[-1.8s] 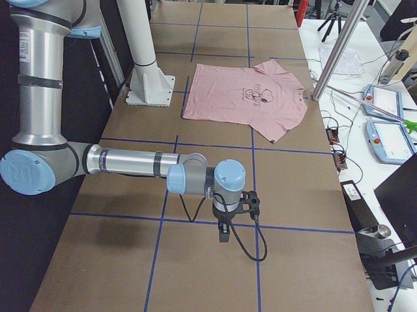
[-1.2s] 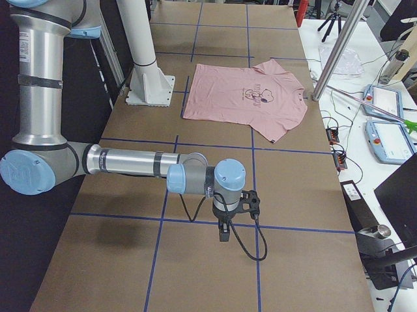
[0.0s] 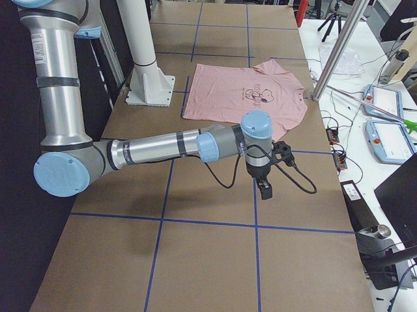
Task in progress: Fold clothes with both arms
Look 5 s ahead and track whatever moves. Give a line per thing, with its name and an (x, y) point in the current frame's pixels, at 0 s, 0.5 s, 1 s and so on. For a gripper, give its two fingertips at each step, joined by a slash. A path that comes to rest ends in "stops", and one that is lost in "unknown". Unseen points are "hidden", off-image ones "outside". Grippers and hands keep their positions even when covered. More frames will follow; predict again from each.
robot's left gripper: outside outside outside outside/(267, 5) stops
robot's right gripper: (255, 178)/(264, 198) (266, 171)/(278, 190) (280, 140)/(288, 158) (285, 116)/(288, 130) (280, 126)/(282, 137) (276, 131)/(277, 140) (276, 134)/(277, 143) (275, 137)/(276, 144) (274, 137)/(274, 144) (273, 138)/(273, 145) (274, 139)/(274, 140)

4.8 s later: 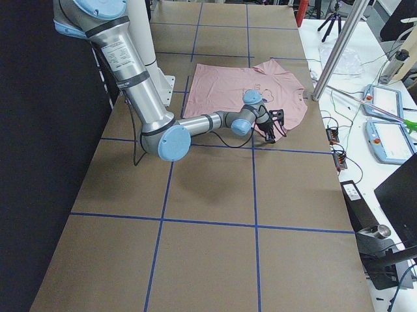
robot's left gripper: (272, 1)/(266, 7) (272, 2)/(266, 7) (272, 1)/(266, 7) (272, 2)/(266, 7) (272, 2)/(266, 7) (272, 2)/(266, 7) (272, 2)/(266, 8) (272, 5)/(267, 10) (274, 23)/(272, 28) (275, 42)/(275, 46) (276, 52)/(276, 56)
robot's right gripper: (274, 139)/(274, 143) (276, 133)/(276, 133) (275, 114)/(275, 115) (271, 109)/(271, 109) (272, 109)/(272, 109) (274, 109)/(274, 109) (275, 106)/(274, 110) (281, 97)/(282, 107) (286, 104)/(291, 117) (286, 110)/(292, 124) (286, 113)/(292, 126)

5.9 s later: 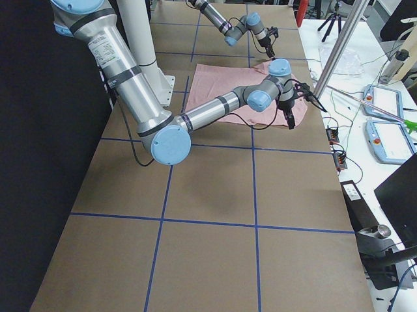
robot's left gripper: (274, 58)/(274, 62) (273, 59)/(273, 63) (273, 61)/(273, 63) (272, 63)/(272, 63) (273, 60)/(273, 60) (274, 64)/(274, 64) (275, 68)/(275, 70) (268, 56)/(266, 64) (251, 44)/(248, 50) (229, 47)/(226, 52) (210, 58)/(208, 63)
robot's right gripper: (286, 115)/(291, 128) (286, 115)/(291, 129) (286, 116)/(291, 130) (286, 117)/(291, 130) (286, 116)/(291, 129) (285, 116)/(291, 130) (285, 116)/(291, 129) (276, 102)/(280, 116) (235, 82)/(233, 96) (201, 84)/(197, 96) (196, 87)/(192, 98)

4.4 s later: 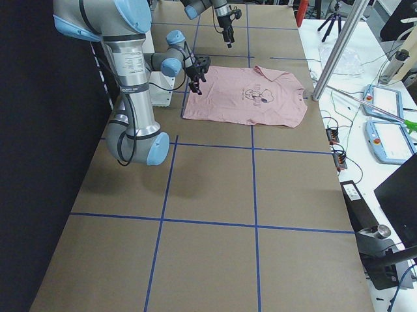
robot's left gripper: (234, 45)/(231, 49) (213, 56)/(211, 61) (204, 62)/(202, 66) (201, 65)/(200, 68) (200, 66)/(199, 68) stops
robot's right gripper: (205, 83)/(202, 94) (196, 86)/(192, 98) (196, 87)/(192, 98) (196, 87)/(192, 98) (196, 87)/(192, 98) (196, 87)/(192, 99) (195, 99)/(191, 109) (189, 109)/(186, 116) (188, 112)/(186, 117) (188, 115)/(186, 120) (188, 117)/(186, 120)

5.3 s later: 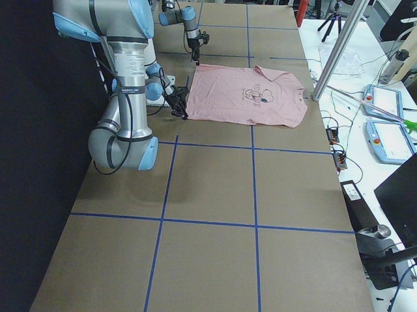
pink printed T-shirt: (246, 96) (245, 94) (243, 92) (242, 90) (244, 92) (248, 93) (255, 95) stops
robot's left gripper: (199, 67)/(198, 67) (198, 67)/(198, 67) (197, 64)/(197, 65) (197, 44)/(197, 44) (206, 30)/(206, 30) (237, 34)/(237, 34) (264, 45)/(264, 45) (276, 53)/(276, 53) (275, 54)/(274, 59) (258, 48)/(256, 54) (240, 63)/(239, 67)
robot's right gripper: (187, 117)/(186, 119) (186, 117)/(186, 117) (188, 112)/(188, 112) (189, 91)/(189, 91) (191, 75)/(190, 76) (231, 82)/(231, 82) (268, 100)/(268, 100) (281, 111)/(281, 111) (280, 110)/(279, 113) (274, 102)/(276, 113) (272, 101)/(274, 113)

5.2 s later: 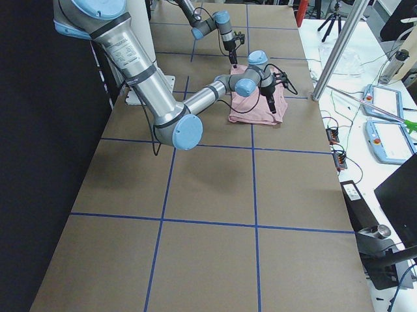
pink printed T-shirt: (257, 96) (257, 96) (258, 95) (262, 87) (266, 79) stops
robot's left gripper: (236, 66)/(235, 70) (234, 68)/(233, 72) (233, 70)/(233, 70) (249, 56)/(249, 56) (276, 52)/(276, 52) (288, 50)/(288, 52) (287, 37)/(284, 45) (286, 37)/(283, 45) (284, 39)/(281, 47) stops
robot's right gripper: (272, 101)/(274, 113) (272, 102)/(274, 114) (271, 103)/(274, 115) (271, 104)/(274, 115) (271, 104)/(274, 116) (271, 102)/(273, 114) (270, 89)/(270, 100) (262, 86)/(261, 92) (258, 90)/(258, 96) (258, 93)/(258, 98) (257, 94)/(257, 99)

